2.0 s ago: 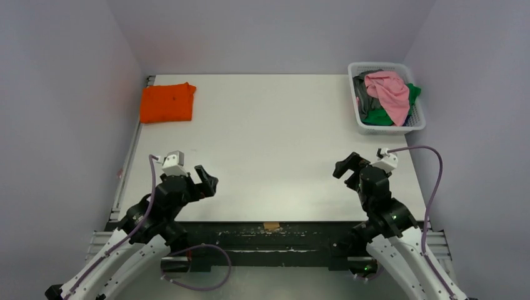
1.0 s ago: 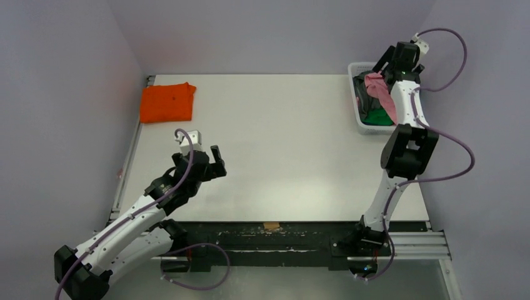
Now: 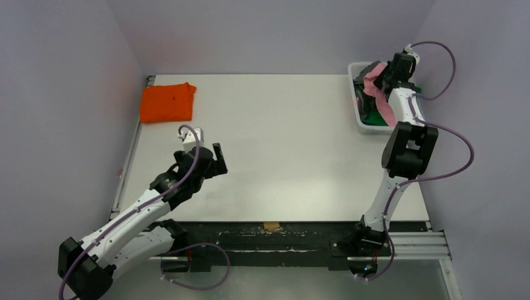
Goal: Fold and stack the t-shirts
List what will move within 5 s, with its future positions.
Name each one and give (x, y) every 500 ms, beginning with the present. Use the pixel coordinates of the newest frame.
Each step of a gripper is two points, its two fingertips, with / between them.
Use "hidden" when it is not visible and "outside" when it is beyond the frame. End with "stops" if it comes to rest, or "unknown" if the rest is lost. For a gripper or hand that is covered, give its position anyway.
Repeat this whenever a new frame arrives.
pink t-shirt: (385, 90) (378, 76) (384, 96) (384, 104) (385, 109) (388, 107) (408, 79) (377, 75) (280, 113) (248, 138) (248, 138)
dark grey t-shirt: (369, 88) (355, 70) (363, 89) (368, 93) (373, 91) (374, 91) (352, 96) (332, 113) (328, 118) stops
robot's right gripper: (378, 79)/(379, 80) (373, 42)/(374, 43) (391, 62)/(392, 62) (386, 89)/(400, 95) (398, 91)/(411, 98) (402, 101)/(402, 101) (443, 51)/(443, 51) outside (293, 63)/(293, 63) (290, 95)/(313, 95) (321, 111)/(341, 113)

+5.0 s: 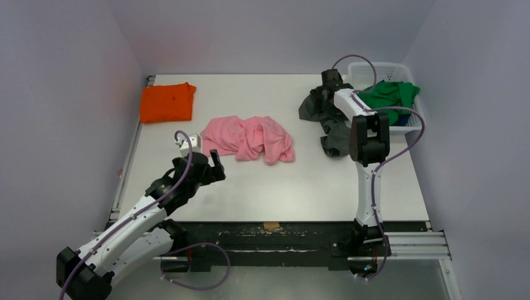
pink t-shirt: (248, 138) (248, 138) (248, 138) (248, 138) (248, 138) (247, 138) (245, 138) (249, 137) (257, 135) (270, 136) (259, 127)
dark grey t-shirt: (328, 118) (335, 113) (402, 46) (386, 93) stops
robot's left gripper: (198, 172)/(221, 166) (196, 171)/(219, 164) (194, 172)/(218, 165) (189, 171)/(210, 160) (203, 162)/(217, 152) (205, 156)/(217, 147) (207, 147)/(219, 138) (226, 137)/(226, 136) (213, 118)/(213, 118) (177, 108)/(177, 108) (192, 72)/(192, 72)
robot's right gripper: (321, 110)/(341, 113) (329, 103)/(329, 103) (414, 21)/(415, 22) (376, 79)/(398, 88) (287, 130)/(307, 129) (261, 157)/(277, 154) (268, 159)/(269, 159) (286, 150)/(286, 150) (308, 129)/(308, 129) (337, 96)/(337, 96) (334, 66)/(334, 66)

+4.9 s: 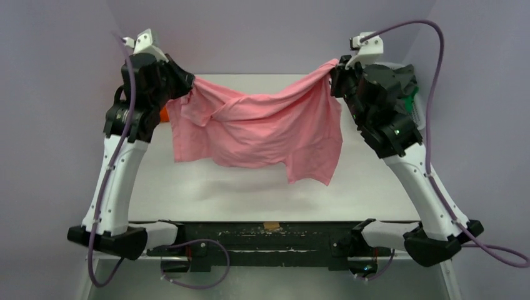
pink t-shirt: (259, 127) (260, 128) (257, 143) (256, 151) (257, 152) (263, 171) (265, 180) (265, 180) (265, 180) (265, 180) (274, 178)
robot's left gripper: (190, 75)/(190, 75) (197, 109)/(197, 109) (193, 163)/(215, 154) (214, 171)/(236, 163) (232, 171)/(253, 165) (234, 210)/(257, 209) (204, 130)/(227, 121) (202, 134)/(220, 124) (206, 133)/(224, 123) (205, 134)/(223, 123) (216, 130)/(233, 119)
robot's right gripper: (334, 67)/(334, 67) (340, 112)/(340, 112) (319, 169)/(342, 171) (296, 157)/(317, 158) (295, 163)/(313, 165) (304, 192)/(324, 194) (310, 146)/(332, 153) (311, 147)/(333, 153) (310, 147)/(331, 152) (296, 163)/(315, 167) (314, 155)/(333, 163)

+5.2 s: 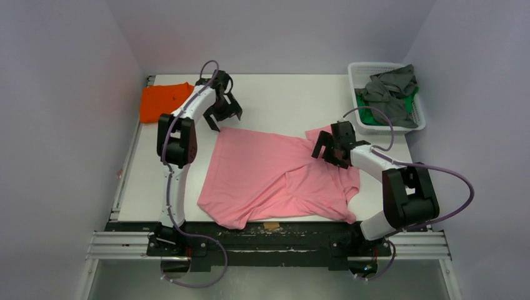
pink t-shirt: (279, 177) (279, 177) (280, 177) (280, 177) (280, 177) (280, 177) (280, 177) (279, 177) (280, 146) (294, 144) (298, 163)
robot's left gripper: (220, 130)/(238, 119) (221, 132)/(237, 123) (229, 134)/(239, 129) (233, 132)/(233, 132) (223, 134)/(223, 134) (222, 136)/(222, 136) (223, 136)/(223, 136) (222, 133)/(222, 133) (206, 106)/(206, 106) (160, 110)/(160, 110) (127, 124)/(127, 124)
robot's right gripper: (315, 156)/(334, 163) (316, 158)/(335, 164) (317, 160)/(336, 166) (318, 160)/(338, 167) (320, 126)/(340, 133) (321, 120)/(340, 123) (328, 126)/(343, 129) (335, 126)/(335, 126) (363, 81)/(363, 81) (415, 65)/(415, 65) (448, 76)/(448, 76)

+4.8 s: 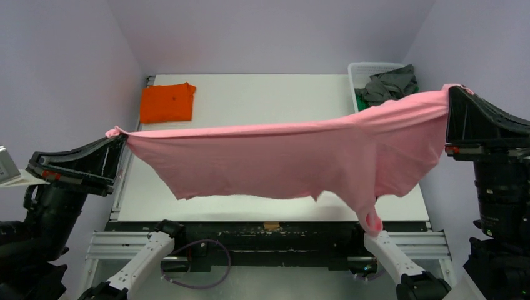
pink t-shirt: (308, 156) (278, 176) (266, 170) (264, 170) (264, 170) (266, 159) (272, 146) stops
robot's left gripper: (125, 125)/(125, 125) (170, 93)/(170, 93) (197, 111)/(214, 106) (198, 112)/(221, 104) (218, 139)/(238, 132) (232, 129)/(250, 119) (235, 120)/(251, 109) (193, 162)/(213, 149) (185, 201)/(198, 188) (190, 195)/(196, 187) (193, 188)/(196, 186)
robot's right gripper: (455, 76)/(455, 76) (387, 67)/(387, 67) (317, 96)/(332, 98) (314, 101)/(335, 105) (306, 127)/(325, 132) (301, 103)/(319, 109) (309, 94)/(326, 100) (312, 106)/(335, 109) (312, 151)/(334, 155) (310, 153)/(332, 157) (313, 156)/(336, 160)

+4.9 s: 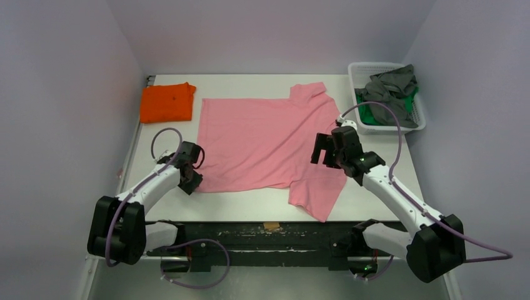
robot's left gripper: (193, 190)/(196, 186) (199, 182)/(199, 182) (195, 181)/(195, 181) (194, 183)/(194, 183) (193, 185)/(193, 185) (189, 200)/(189, 200) (192, 196)/(192, 196) (195, 177)/(195, 177) (194, 162)/(194, 162) (184, 160)/(197, 142) (207, 163)/(224, 148)
robot's right gripper: (313, 156)/(335, 159) (309, 169)/(331, 170) (300, 215)/(316, 211) (308, 213)/(317, 212) (316, 208)/(316, 208) (324, 229)/(324, 229) (317, 199)/(317, 199) (320, 158)/(320, 158) (319, 136)/(319, 136) (308, 122)/(330, 123) (302, 150)/(322, 152)

